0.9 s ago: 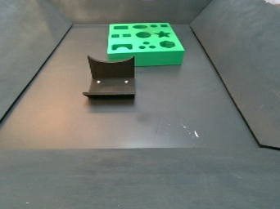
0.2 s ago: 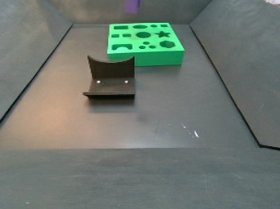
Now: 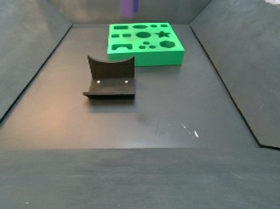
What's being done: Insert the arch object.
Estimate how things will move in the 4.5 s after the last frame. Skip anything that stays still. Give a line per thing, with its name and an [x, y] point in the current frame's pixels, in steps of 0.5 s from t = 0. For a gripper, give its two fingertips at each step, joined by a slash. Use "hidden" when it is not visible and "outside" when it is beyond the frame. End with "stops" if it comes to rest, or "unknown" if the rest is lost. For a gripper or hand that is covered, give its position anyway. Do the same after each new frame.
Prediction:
purple arch peg: [130, 2] [128, 3] [122, 4] [115, 13] [118, 17] [118, 20] [118, 22] [122, 25] [119, 29] [119, 33]
robot gripper: outside outside outside outside [126, 3]/[126, 1] [126, 6]/[126, 3] [126, 9]/[126, 6] [129, 13]/[129, 10] [126, 22]/[126, 19] [126, 28]/[126, 24]

